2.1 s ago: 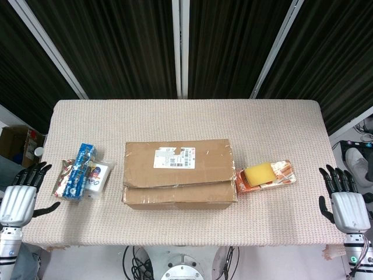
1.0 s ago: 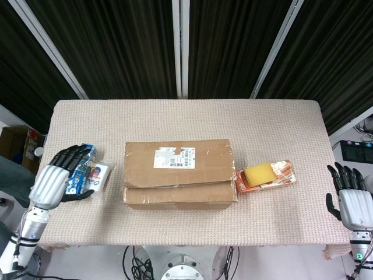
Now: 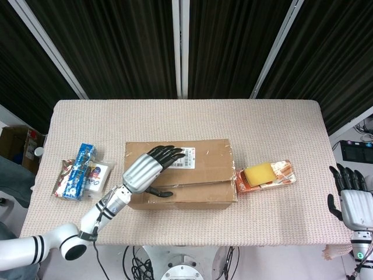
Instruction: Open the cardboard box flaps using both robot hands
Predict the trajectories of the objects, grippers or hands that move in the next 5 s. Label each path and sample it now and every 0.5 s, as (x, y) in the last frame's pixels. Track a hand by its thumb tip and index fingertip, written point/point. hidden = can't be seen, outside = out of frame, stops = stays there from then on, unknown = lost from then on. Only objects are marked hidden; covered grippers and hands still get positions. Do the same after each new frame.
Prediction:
brown cardboard box: (179, 174) (179, 174) (180, 174) (180, 174) (180, 167) (179, 162) (179, 174) stops
left robot hand: (173, 194)/(185, 155) (173, 189)/(186, 153) (170, 181)/(187, 149) (168, 162)/(186, 134) (170, 138)/(185, 111) (163, 125)/(175, 94) (124, 146)/(117, 107) (50, 169)/(32, 139) (31, 180)/(12, 151) (28, 181)/(10, 152) (28, 182)/(10, 153)
right robot hand: (330, 195)/(330, 167) (331, 195)/(331, 167) (331, 195)/(331, 167) (330, 194)/(330, 166) (330, 193)/(330, 165) (327, 191)/(326, 163) (297, 184)/(291, 153) (241, 183)/(224, 146) (196, 175)/(178, 143) (183, 163)/(169, 145) (184, 158)/(169, 146)

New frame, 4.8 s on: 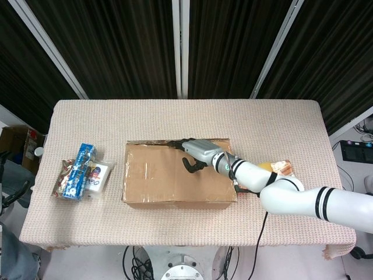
brown cardboard box: (179, 174) (179, 174) (179, 174) (179, 174) (178, 175) (179, 183) (179, 184) (179, 184) (180, 184) (186, 183) (187, 182)
left robot hand: (28, 182)/(10, 152) (27, 183)/(9, 153) (31, 182)/(13, 154) (36, 182)/(17, 153) (41, 181)/(22, 152) (40, 181)/(22, 152) (40, 183)/(23, 153) (40, 183)/(23, 154) (40, 183)/(23, 154) (42, 182)/(26, 153) (46, 181)/(31, 151)
right robot hand: (184, 158)/(169, 145) (184, 159)/(170, 147) (184, 156)/(169, 147) (185, 155)/(167, 147) (189, 179)/(165, 177) (199, 196)/(189, 200) (198, 193)/(179, 185) (192, 188)/(169, 180) (195, 187)/(179, 180) (203, 180)/(190, 173) (231, 169)/(220, 162)

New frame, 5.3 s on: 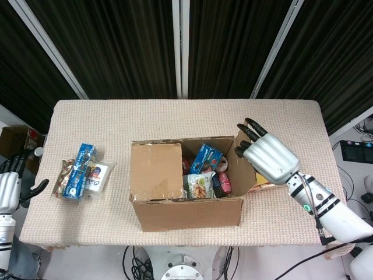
left robot hand: (48, 180)/(34, 150) (53, 180)/(40, 150) (100, 181)/(98, 144) (170, 198)/(185, 159) (194, 211)/(213, 180) (187, 204)/(199, 174) (180, 197)/(188, 168) (176, 193)/(180, 165) (161, 185)/(157, 159) (132, 178)/(123, 156) (104, 174)/(92, 154)
right robot hand: (247, 162)/(238, 155) (293, 157)/(282, 153) (312, 146)/(292, 123) (335, 149)/(320, 116) (350, 151)/(338, 117) (350, 151)/(339, 117) (347, 149)/(335, 116) (344, 147)/(332, 114) (337, 146)/(323, 114) (326, 149)/(310, 117) (322, 151)/(306, 120)

